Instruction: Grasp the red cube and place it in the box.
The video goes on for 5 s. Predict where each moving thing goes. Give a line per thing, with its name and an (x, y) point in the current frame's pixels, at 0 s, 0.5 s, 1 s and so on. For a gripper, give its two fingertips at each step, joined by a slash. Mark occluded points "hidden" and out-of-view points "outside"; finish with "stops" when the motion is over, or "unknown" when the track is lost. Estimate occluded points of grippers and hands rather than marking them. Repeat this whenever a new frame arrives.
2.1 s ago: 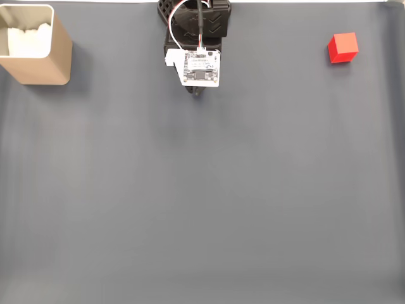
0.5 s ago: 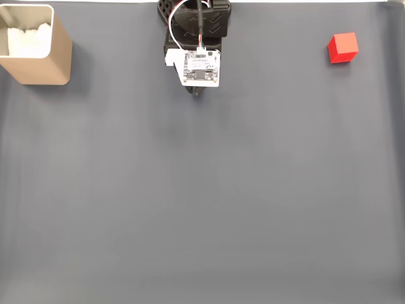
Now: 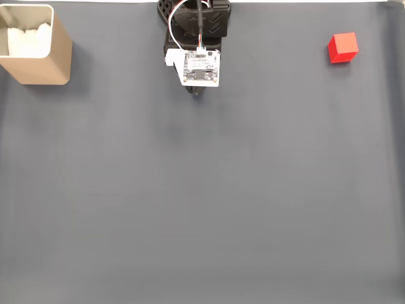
black robot gripper: (192, 93)/(197, 95) (192, 93)/(197, 95) (192, 93)/(197, 95) (193, 96)/(198, 98) (193, 99)/(200, 101) (212, 106)/(220, 106) (275, 94)/(282, 91) (313, 61)/(318, 56) (330, 30)/(334, 23) (330, 24)/(330, 15) (340, 31)/(337, 12)

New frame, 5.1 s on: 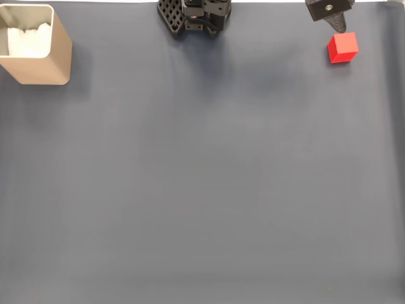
black robot gripper: (342, 32)/(339, 11) (348, 38)/(341, 8) (351, 44)/(342, 12) (354, 49)/(345, 17) (357, 50)/(348, 19) (357, 52)/(348, 22) (350, 56)/(342, 26) (346, 58)/(339, 28) (346, 59)/(339, 30) (347, 59)/(340, 33) (348, 58)/(342, 38)

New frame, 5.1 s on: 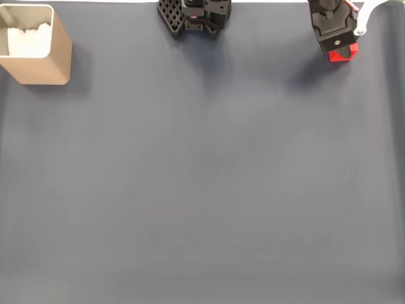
red cube: (343, 47) (343, 46) (341, 47) (330, 63) (318, 79) (253, 100) (175, 121) (120, 106) (71, 81) (37, 57) (8, 33)
black robot gripper: (348, 58)/(342, 39) (349, 56)/(343, 39) (347, 56)/(341, 39) (332, 75)/(334, 55) (316, 93)/(328, 72) (246, 111)/(266, 101) (161, 128)/(191, 133) (105, 106)/(132, 123) (55, 75)/(78, 101) (25, 47)/(38, 76) (0, 21)/(2, 49)

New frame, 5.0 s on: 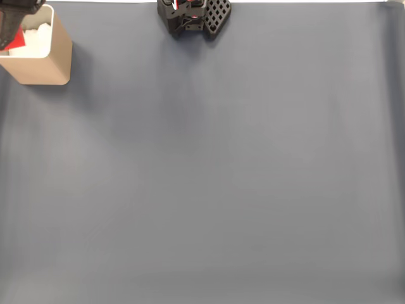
red cube: (8, 33) (0, 17) (3, 14) (5, 13) (23, 50) (30, 58) (34, 57) (37, 56) hidden hidden (37, 56)
black robot gripper: (0, 21)/(2, 49) (0, 3)/(0, 30) (0, 1)/(0, 28) (1, 0)/(0, 27) (1, 0)/(1, 42) (1, 1)/(0, 38) (0, 2)/(0, 29) (0, 3)/(0, 19) (16, 51)/(19, 62) (45, 99)/(51, 107) (115, 139)/(123, 145)

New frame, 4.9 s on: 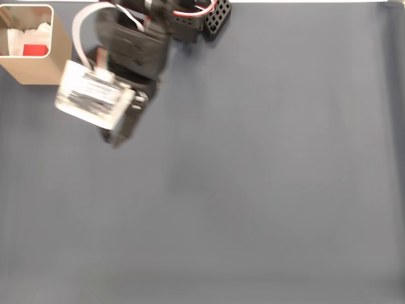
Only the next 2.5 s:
black robot gripper: (106, 141)/(114, 148) (152, 132)/(160, 136) (190, 123)/(198, 125) (196, 111)/(203, 112) (195, 91)/(200, 93) (194, 92)/(199, 94)

